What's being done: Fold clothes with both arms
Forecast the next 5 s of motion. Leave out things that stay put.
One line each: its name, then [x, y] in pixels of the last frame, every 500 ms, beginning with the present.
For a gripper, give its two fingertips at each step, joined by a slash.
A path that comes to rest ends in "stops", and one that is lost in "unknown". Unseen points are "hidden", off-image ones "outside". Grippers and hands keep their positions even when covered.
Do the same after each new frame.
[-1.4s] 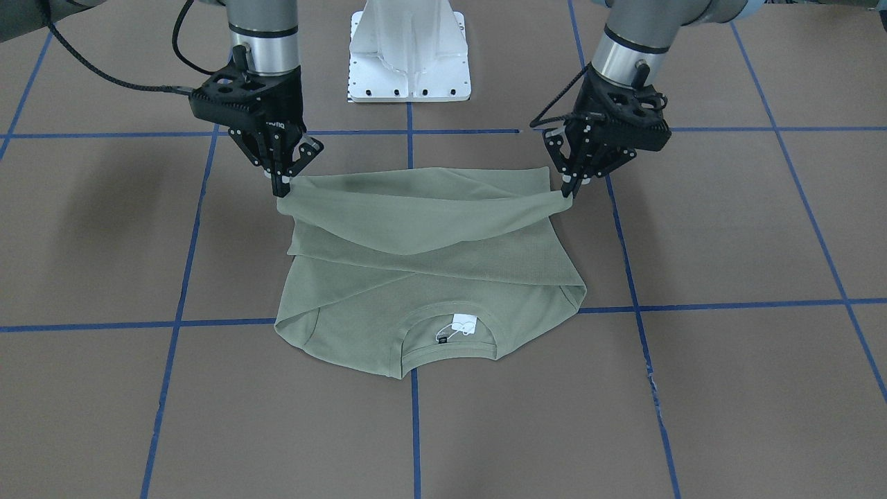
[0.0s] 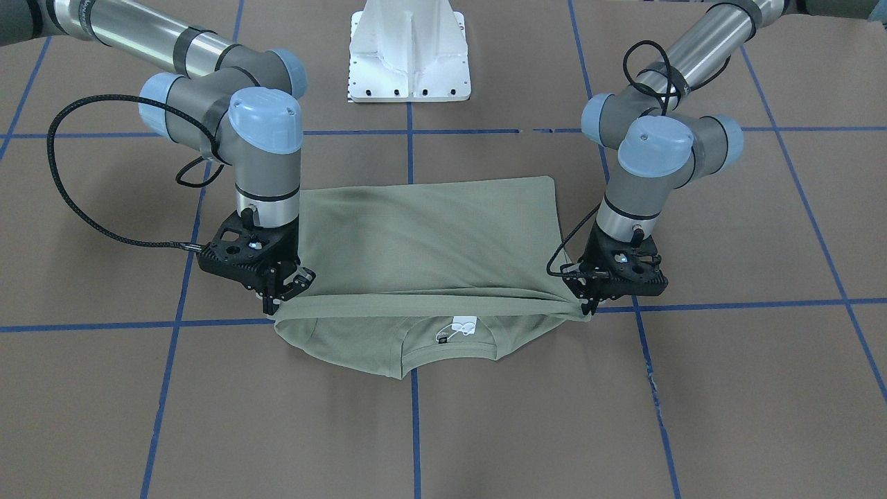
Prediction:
green T-shirt: [427, 270] [427, 270] [427, 270] [427, 270] [427, 270] [427, 270] [427, 270] [427, 271] [427, 271] [440, 280] [479, 307]
robot's left gripper: [588, 312]/[587, 312] [580, 309]/[579, 309] [584, 299]/[559, 296] [587, 233]/[540, 220] [579, 193]/[538, 184] [567, 197]/[536, 193] [559, 197]/[533, 193] [545, 188]/[525, 184] [540, 188]/[539, 188] [599, 227]/[598, 227] [649, 325]/[648, 325]
robot's right gripper: [272, 312]/[272, 312] [264, 329]/[264, 329] [273, 328]/[264, 326] [293, 299]/[246, 292] [296, 289]/[240, 282] [296, 288]/[241, 282] [297, 288]/[241, 281] [296, 288]/[241, 282] [298, 288]/[242, 281] [302, 284]/[247, 278] [308, 279]/[253, 274]

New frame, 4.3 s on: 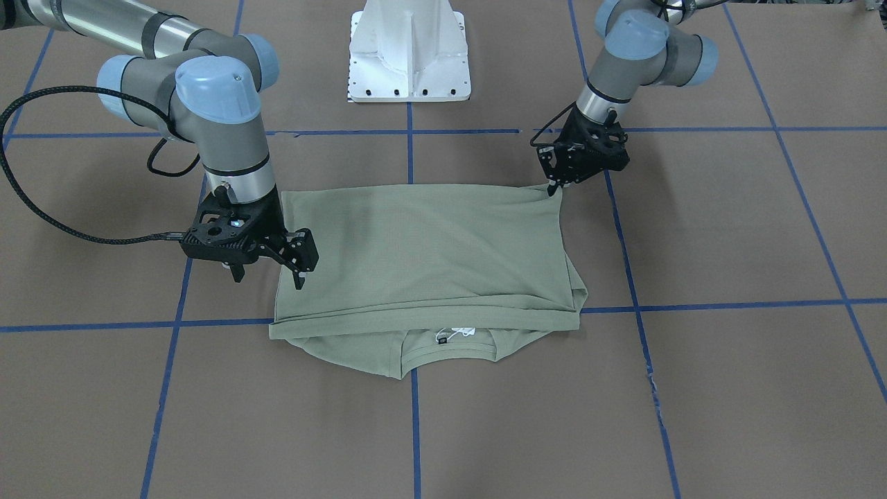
green T-shirt: [427, 272] [466, 299] [505, 326] [544, 353] [547, 355] [547, 355] [547, 355] [547, 355] [547, 355] [544, 352] [506, 320]
robot's left gripper: [574, 209]/[573, 209] [642, 287]/[640, 287] [679, 406]/[677, 406] [713, 435]/[701, 434] [709, 386]/[657, 372] [704, 360]/[649, 345] [699, 358]/[645, 343] [699, 358]/[645, 343] [697, 357]/[643, 343] [693, 356]/[640, 341] [690, 354]/[637, 340]
robot's right gripper: [300, 286]/[245, 279] [306, 281]/[251, 276] [312, 274]/[257, 270] [329, 264]/[275, 261] [394, 267]/[346, 259] [427, 290]/[392, 279] [427, 287]/[398, 278] [429, 281]/[404, 274] [426, 277]/[408, 272] [411, 269]/[410, 268] [370, 200]/[369, 200]

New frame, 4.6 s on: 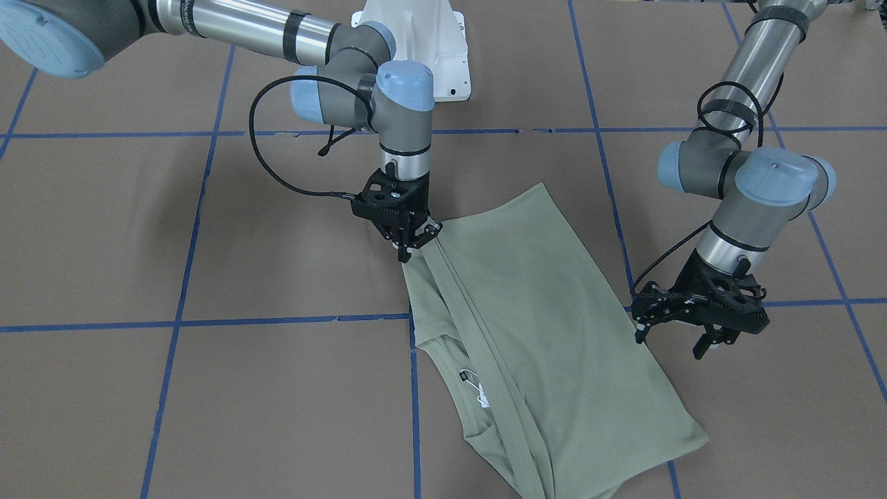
green T-shirt: [542, 351] [494, 310] [449, 272] stops
robot's left gripper: [692, 355]/[639, 341] [689, 354]/[636, 339] [685, 353]/[632, 337] [680, 351]/[628, 336] [681, 351]/[628, 335] [677, 349]/[625, 334] [675, 348]/[623, 333] stops
robot's right gripper: [404, 259]/[403, 259] [365, 185]/[364, 185] [360, 150]/[358, 150] [376, 153]/[344, 150] [407, 174]/[360, 172] [401, 181]/[364, 182] [393, 182]/[366, 183] [398, 179]/[372, 181] [397, 176]/[376, 177] [392, 177]/[374, 178] [386, 176]/[377, 176]

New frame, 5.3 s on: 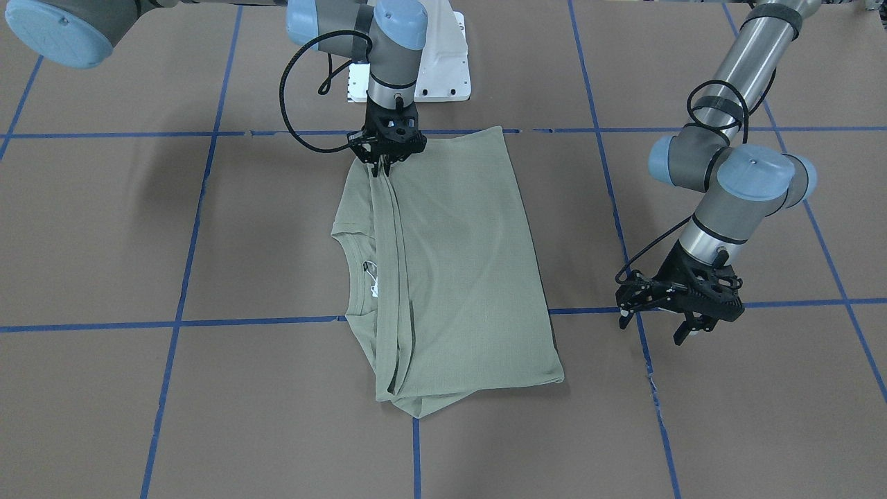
robot's left gripper: [673, 341]/[623, 326] [671, 337]/[622, 321] [670, 336]/[621, 320] [669, 336]/[620, 320] [668, 336]/[619, 319] [641, 313]/[594, 296] [589, 218]/[547, 202] [537, 153]/[503, 148] [507, 143]/[485, 144] [495, 136]/[474, 137] [493, 131]/[471, 132]
robot's right gripper: [385, 175]/[375, 175] [375, 171]/[373, 171] [366, 172]/[366, 172] [328, 169]/[328, 169] [339, 167]/[320, 166] [371, 168]/[323, 170] [347, 149]/[303, 155] [328, 158]/[290, 158] stops

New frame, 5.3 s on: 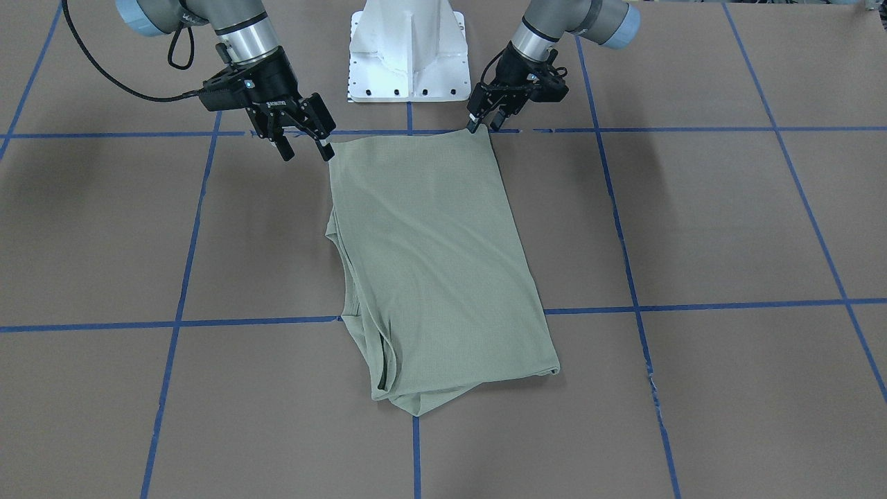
green T-shirt: [437, 269] [437, 269] [437, 269] [437, 269] [437, 269] [437, 269] [437, 269] [438, 270] [436, 252] [432, 212] [427, 171]
robot's left gripper: [492, 131]/[471, 132] [489, 135]/[469, 136] [485, 137]/[467, 138] [474, 138]/[472, 138] [472, 136]/[470, 136] [472, 136]/[470, 136] [471, 136]/[470, 136] [471, 136]/[470, 136] [471, 135]/[469, 135] [469, 97]/[467, 96] [482, 29]/[480, 28]
robot's right gripper: [329, 161]/[292, 161] [329, 162]/[292, 162] [329, 163]/[292, 162] [335, 164]/[300, 162] [367, 159]/[336, 149] [372, 162]/[341, 150] [374, 164]/[345, 153] [374, 168]/[354, 159] [369, 163]/[367, 162] [372, 127]/[370, 127] [361, 55]/[358, 55]

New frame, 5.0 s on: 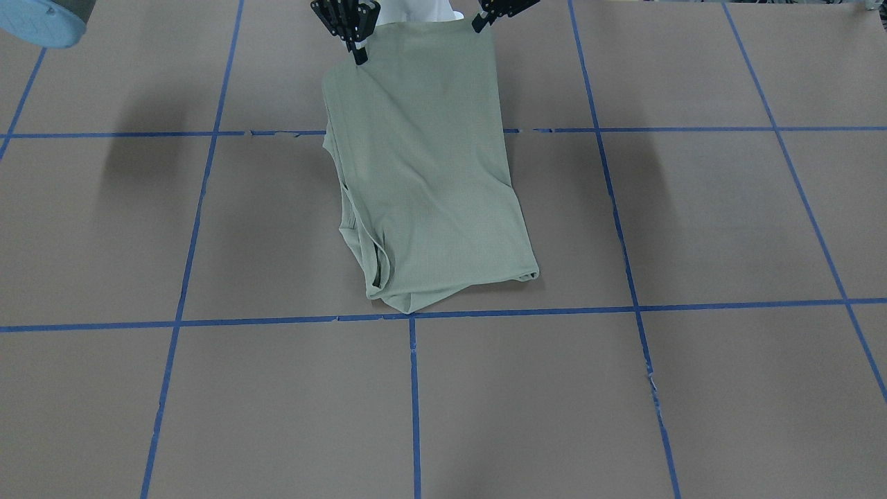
green T-shirt: [427, 168] [431, 190] [435, 213] [437, 225] [437, 226] [437, 226] [437, 227] [437, 228] stops
robot's left gripper: [483, 30]/[480, 29] [474, 93]/[472, 92] [499, 152]/[496, 151] [500, 192]/[497, 192] [501, 211]/[499, 211] [506, 219]/[504, 219] [508, 221]/[506, 222] [513, 226]/[511, 226] [529, 245]/[527, 245] [563, 252]/[530, 251] [583, 249]/[533, 243]
robot's right gripper: [361, 55]/[359, 55] [380, 105]/[378, 105] [390, 172]/[387, 172] [404, 206]/[401, 205] [409, 238]/[407, 237] [399, 253]/[397, 253] [403, 263]/[393, 259] [415, 268]/[390, 258] [440, 238]/[394, 226] [444, 222]/[397, 211] [439, 247]/[393, 235]

